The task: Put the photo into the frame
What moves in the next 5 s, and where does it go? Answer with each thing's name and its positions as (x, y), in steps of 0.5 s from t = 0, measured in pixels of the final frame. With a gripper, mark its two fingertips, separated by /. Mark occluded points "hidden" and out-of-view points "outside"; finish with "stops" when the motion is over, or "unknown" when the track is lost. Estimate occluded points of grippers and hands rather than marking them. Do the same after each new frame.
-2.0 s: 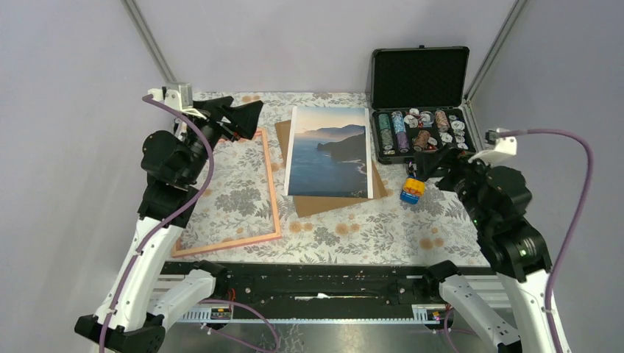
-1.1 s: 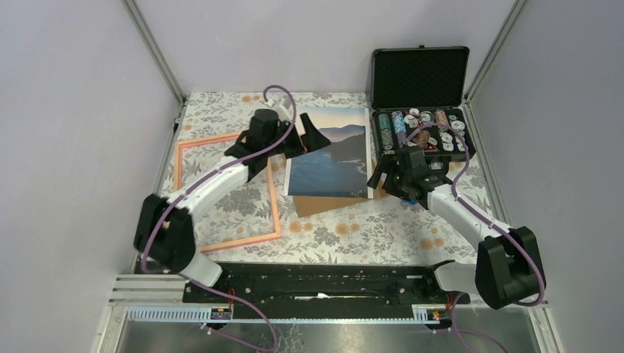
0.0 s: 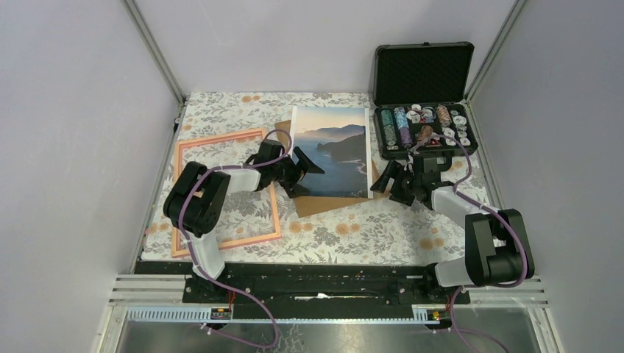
robot's left gripper: (310, 190)/(323, 172) (311, 190)/(324, 172) (311, 190)/(324, 171) (311, 190)/(323, 171) (311, 190)/(323, 171) (313, 191)/(326, 173) (315, 191)/(329, 174) (316, 171)/(333, 159) (304, 177)/(320, 161) (306, 186)/(320, 168) (307, 185)/(321, 168)
robot's right gripper: (372, 189)/(389, 197) (372, 196)/(393, 203) (365, 190)/(384, 199) (364, 193)/(380, 202) (362, 186)/(375, 197) (363, 188)/(369, 200) (363, 191)/(366, 196) (367, 187)/(367, 187) (381, 192)/(381, 192) (372, 192)/(379, 196) (367, 177)/(375, 183)

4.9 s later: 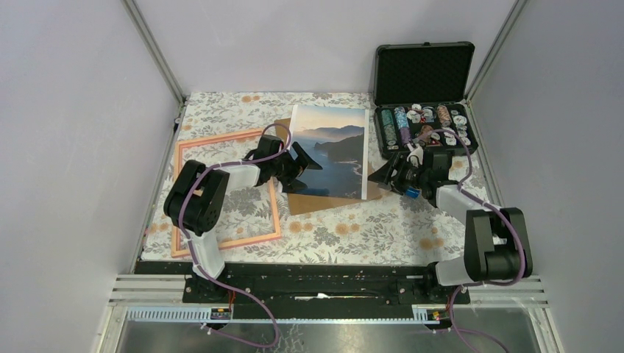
clear plastic sheet: (328, 153) (329, 152) (336, 148) (339, 145) (339, 144) (323, 153) (310, 156) (299, 157) (291, 162) (287, 171) (286, 175)
robot's left gripper: (307, 185)/(321, 168) (307, 184)/(323, 168) (279, 152)/(298, 137) (262, 174)/(277, 155) (277, 175)/(290, 155) (258, 126)/(275, 111) (256, 117)/(279, 109) (248, 114)/(273, 106) stops
robot's right gripper: (368, 178)/(377, 184) (370, 180)/(371, 180) (377, 177)/(377, 177) (378, 176)/(378, 176) (377, 173)/(377, 173) (353, 159)/(353, 159) (334, 158)/(334, 158) (319, 160)/(319, 160) (320, 184)/(320, 184) (324, 201)/(324, 201) (321, 212)/(328, 216)

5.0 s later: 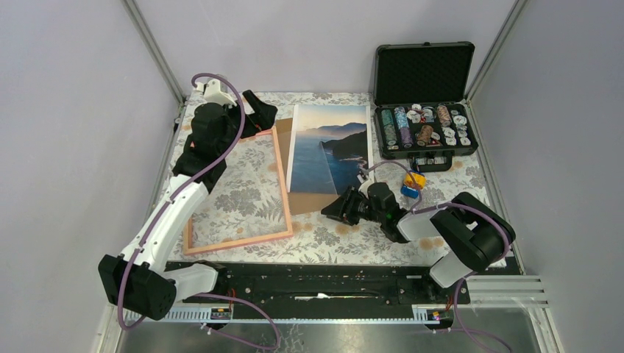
clear plastic sheet: (286, 175) (285, 174) (283, 173) (276, 172) (267, 171) (261, 171) (258, 171) (259, 171) (264, 174) (258, 172) (248, 170)
robot's left gripper: (250, 115)/(275, 107) (251, 116)/(276, 107) (253, 116)/(277, 108) (255, 116)/(278, 108) (255, 115)/(279, 107) (256, 115)/(279, 107) (257, 116)/(280, 107) (259, 117)/(282, 109) (263, 121)/(288, 115) (256, 116)/(282, 111) (247, 115)/(274, 110)
robot's right gripper: (322, 211)/(327, 215) (327, 207)/(338, 213) (323, 206)/(328, 209) (312, 200)/(315, 204) (303, 193)/(303, 193) (299, 194)/(299, 194) (294, 190)/(294, 190) (297, 193)/(297, 193) (304, 202)/(307, 205) (299, 191)/(306, 194) (282, 167)/(286, 168)

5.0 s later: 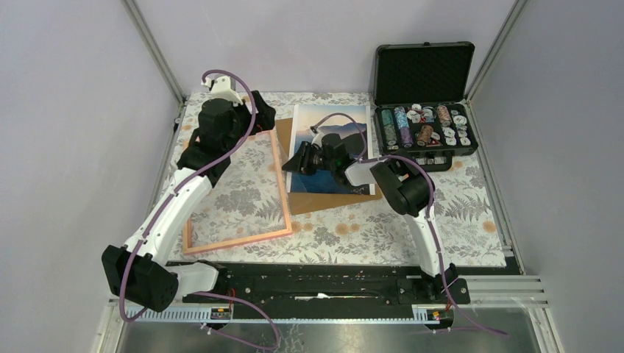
clear plastic sheet: (247, 170) (250, 173) (258, 177) (263, 177) (266, 177) (265, 178) (258, 180) (253, 181) (244, 182) (241, 183) (237, 183)
robot's left gripper: (246, 115)/(273, 109) (229, 127)/(257, 118) (204, 174)/(224, 156) (221, 197)/(236, 177) (229, 212)/(242, 190) (228, 209)/(241, 187) (221, 207)/(235, 184) (214, 203)/(229, 181) (205, 198)/(222, 176) (196, 198)/(216, 177) (193, 198)/(213, 177)
robot's right gripper: (283, 168)/(286, 169) (287, 174)/(287, 174) (296, 180)/(296, 180) (307, 175)/(307, 175) (307, 174)/(307, 174) (305, 174)/(305, 174) (296, 175)/(296, 175) (291, 176)/(291, 176) (281, 175)/(281, 175) (278, 176)/(278, 176) (275, 175)/(275, 175)

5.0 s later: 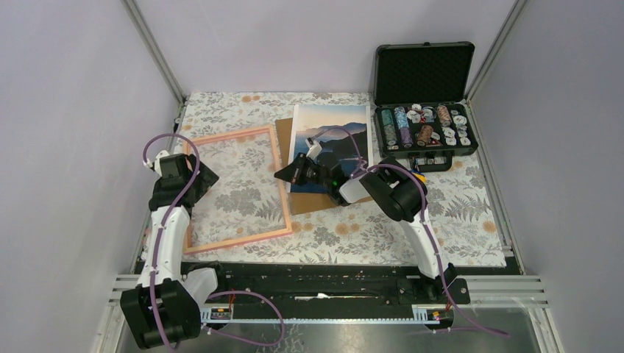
robot's left gripper: (193, 198)/(213, 177) (193, 199)/(212, 179) (191, 204)/(211, 183) (192, 209)/(210, 188) (183, 199)/(202, 177) (179, 184)/(196, 161) (171, 172)/(183, 148) (178, 195)/(187, 170) (187, 194)/(190, 170) stops
robot's right gripper: (275, 175)/(275, 175) (274, 176)/(274, 176) (273, 176)/(273, 176) (272, 176)/(272, 176) (271, 179)/(271, 179) (274, 182)/(274, 182) (273, 183)/(273, 183) (272, 187)/(273, 188) (268, 187)/(270, 188) (268, 181)/(268, 181) (267, 178)/(267, 178)

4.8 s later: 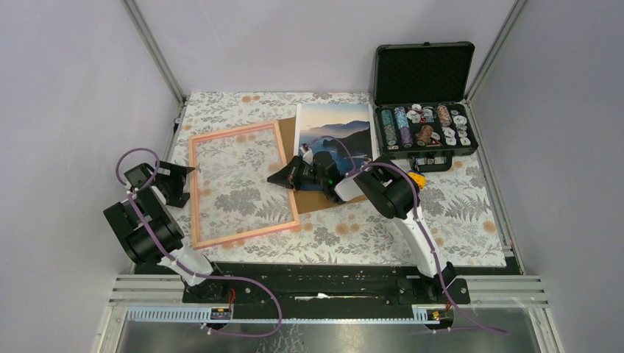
robot's left gripper: (191, 192)/(194, 169) (192, 192)/(194, 168) (192, 192)/(195, 168) (192, 192)/(194, 168) (192, 192)/(194, 168) (192, 192)/(193, 168) (192, 192)/(193, 168) (192, 191)/(193, 167) (192, 191)/(193, 168) (194, 197)/(198, 173) (183, 182)/(191, 158)
robot's right gripper: (268, 180)/(268, 180) (265, 176)/(265, 176) (264, 176)/(264, 176) (263, 176)/(263, 176) (264, 177)/(264, 177) (262, 176)/(262, 176) (265, 180)/(265, 180) (269, 187)/(270, 187) (265, 186)/(274, 190) (264, 182)/(279, 183) (268, 183)/(287, 182)

